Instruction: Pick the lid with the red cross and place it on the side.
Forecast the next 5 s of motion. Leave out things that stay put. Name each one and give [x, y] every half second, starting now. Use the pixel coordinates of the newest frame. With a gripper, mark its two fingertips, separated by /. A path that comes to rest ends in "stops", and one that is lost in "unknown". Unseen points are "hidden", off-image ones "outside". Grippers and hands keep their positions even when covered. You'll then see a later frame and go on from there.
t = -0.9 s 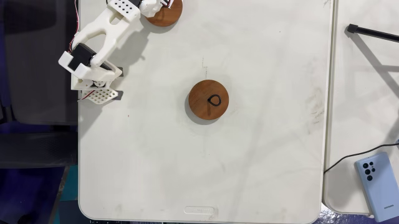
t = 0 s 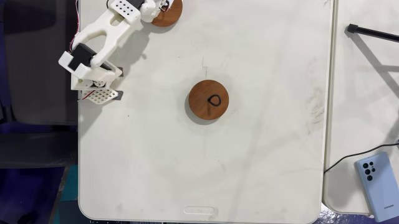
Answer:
white robot gripper: [172, 0]/[161, 4] [174, 0]/[161, 5] [174, 0]/[158, 10] [168, 11]/[151, 23] [168, 44]/[150, 50] [175, 88]/[155, 87] [177, 93]/[157, 92] [178, 97]/[158, 95] [176, 101]/[158, 98] [171, 102]/[157, 99] [161, 100]/[157, 99]

